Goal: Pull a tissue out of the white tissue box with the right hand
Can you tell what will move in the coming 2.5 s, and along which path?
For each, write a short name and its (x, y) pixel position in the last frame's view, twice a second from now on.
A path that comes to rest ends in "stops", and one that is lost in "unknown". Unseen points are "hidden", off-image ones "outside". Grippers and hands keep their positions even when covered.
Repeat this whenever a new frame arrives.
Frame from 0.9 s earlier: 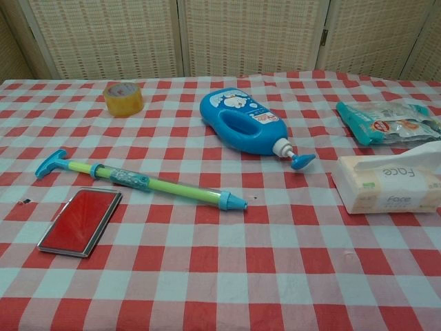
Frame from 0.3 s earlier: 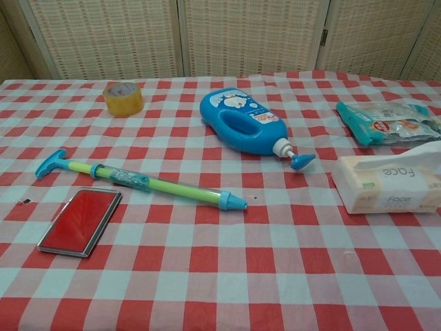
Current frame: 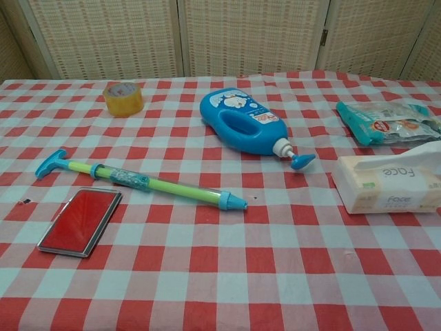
white tissue: (405, 157) (405, 157) (410, 145) hidden hidden hidden

